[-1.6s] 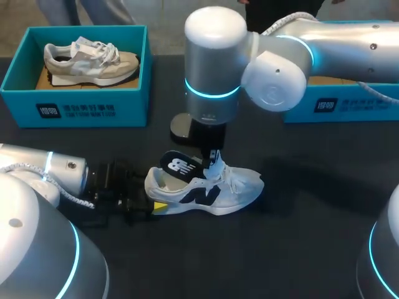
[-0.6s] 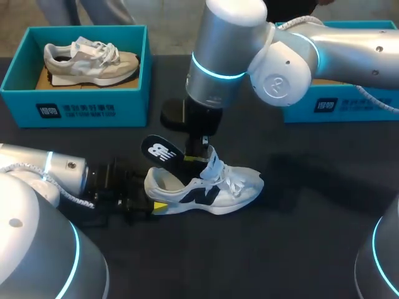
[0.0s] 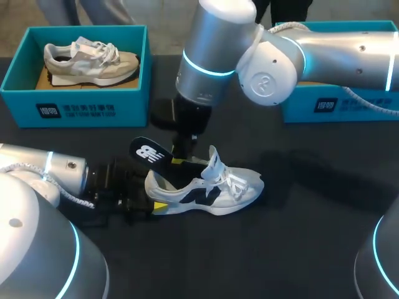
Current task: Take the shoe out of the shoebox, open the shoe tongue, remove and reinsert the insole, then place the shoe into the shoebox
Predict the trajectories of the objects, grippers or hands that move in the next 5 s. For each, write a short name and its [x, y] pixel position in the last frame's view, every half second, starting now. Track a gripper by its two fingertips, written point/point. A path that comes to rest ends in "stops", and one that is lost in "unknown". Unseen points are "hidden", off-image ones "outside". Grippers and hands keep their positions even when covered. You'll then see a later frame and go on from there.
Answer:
black insole with blue underside: [178, 168] [178, 168] [178, 168] [178, 168] [178, 168] [175, 163] [174, 154] [173, 146] [169, 120] [167, 94] [169, 79]
robot's right gripper: [176, 162]/[175, 157] [171, 160]/[172, 148] [170, 162]/[172, 153] [167, 166]/[170, 158] [165, 169]/[167, 164] [163, 161]/[164, 161] [156, 135]/[156, 134] [159, 138]/[160, 138] [156, 109]/[156, 109] [154, 83]/[154, 82] [153, 66]/[153, 66]

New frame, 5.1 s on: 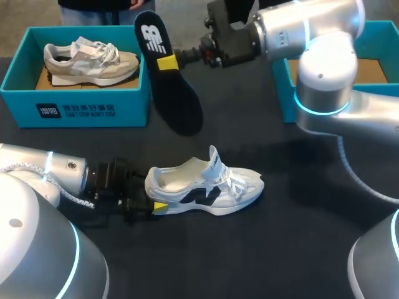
black insole with blue underside: [170, 76] [185, 80] [200, 84] [209, 85] [224, 83] [238, 93] [244, 108] [244, 126] [245, 128] stops
robot's left gripper: [166, 182]/[166, 205] [166, 182]/[166, 205] [166, 182]/[166, 205] [166, 182]/[166, 205] [166, 182]/[166, 205] [166, 182]/[166, 205] [166, 182]/[166, 205] [166, 182]/[166, 205] [166, 182]/[166, 205] [161, 178]/[160, 204] [153, 172]/[150, 197]
robot's right gripper: [157, 65]/[157, 65] [179, 62]/[179, 62] [188, 73]/[188, 73] [196, 80]/[196, 79] [215, 67]/[214, 67] [224, 74]/[224, 74] [230, 88]/[230, 88] [231, 106]/[231, 106] [232, 112]/[232, 111] stops

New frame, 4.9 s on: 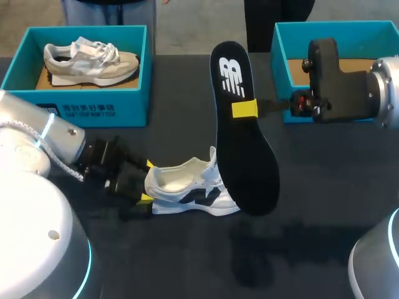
robot's left gripper: [155, 174]/[152, 199] [148, 168]/[142, 191] [151, 164]/[145, 187] [152, 165]/[148, 189] [162, 162]/[159, 188] [163, 161]/[161, 188] [163, 161]/[161, 188] [162, 161]/[161, 188] [167, 158]/[166, 185] [188, 152]/[188, 176] [199, 161]/[198, 179]

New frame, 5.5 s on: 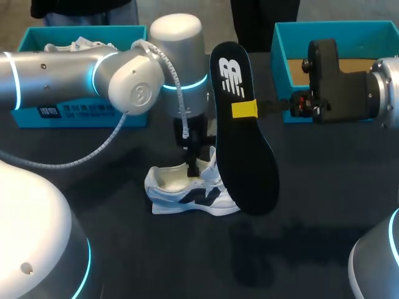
white sneaker with black logo: [204, 189] [203, 188] [194, 186] [186, 179] [183, 175] [191, 171] [206, 167] [210, 171] [209, 176] [209, 179] [208, 182]
robot's left gripper: [196, 166]/[195, 181] [197, 177]/[196, 177] [194, 172]/[193, 173] [188, 169]/[187, 169] [188, 168]/[187, 168] [196, 161]/[195, 161] [212, 159]/[211, 159] [222, 163]/[220, 163] [216, 173]/[215, 173] [227, 172]/[215, 169] [241, 145]/[208, 143]

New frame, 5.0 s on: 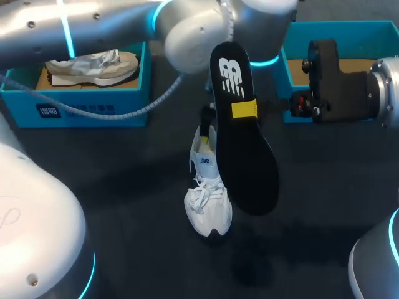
black insole with blue underside: [245, 131] [245, 131] [246, 130] [254, 111] [260, 93] [256, 85] [254, 82] [266, 72] [256, 63] [244, 62] [233, 69]
robot's left gripper: [241, 145]/[208, 143] [223, 126]/[189, 127] [216, 125]/[182, 124] [217, 108]/[183, 115] [210, 79]/[179, 95] [211, 75]/[186, 98] [209, 74]/[187, 100] [210, 62]/[194, 92] [208, 56]/[201, 87] [210, 53]/[208, 83] [220, 54]/[218, 83]
robot's right gripper: [232, 112]/[232, 112] [232, 112]/[232, 112] [232, 112]/[232, 112] [244, 94]/[244, 94] [256, 67]/[256, 67] [257, 55]/[257, 56] [255, 56]/[255, 57] [263, 49]/[263, 49] [253, 39]/[253, 40] [240, 39]/[240, 39] [228, 46]/[228, 46]

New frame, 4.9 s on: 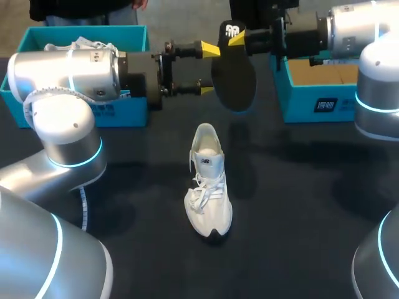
black insole with blue underside: [234, 67] [228, 75] [228, 75] [227, 73] [225, 73] [223, 72] [217, 73] [208, 73] [198, 66] [195, 63] [197, 60]
robot's left gripper: [219, 53]/[216, 82] [223, 58]/[222, 80] [225, 72]/[225, 75] [226, 72]/[226, 74] [221, 70]/[221, 72] [220, 70]/[220, 72] [220, 70]/[220, 72] [207, 71]/[207, 74] [196, 62]/[197, 65] [193, 59]/[194, 61] [196, 58]/[196, 60]
robot's right gripper: [229, 44]/[230, 45] [224, 53]/[224, 54] [222, 55]/[222, 56] [230, 45]/[233, 62] [246, 39]/[252, 72] [246, 39]/[252, 72] [254, 41]/[258, 73] [265, 51]/[270, 81] stops

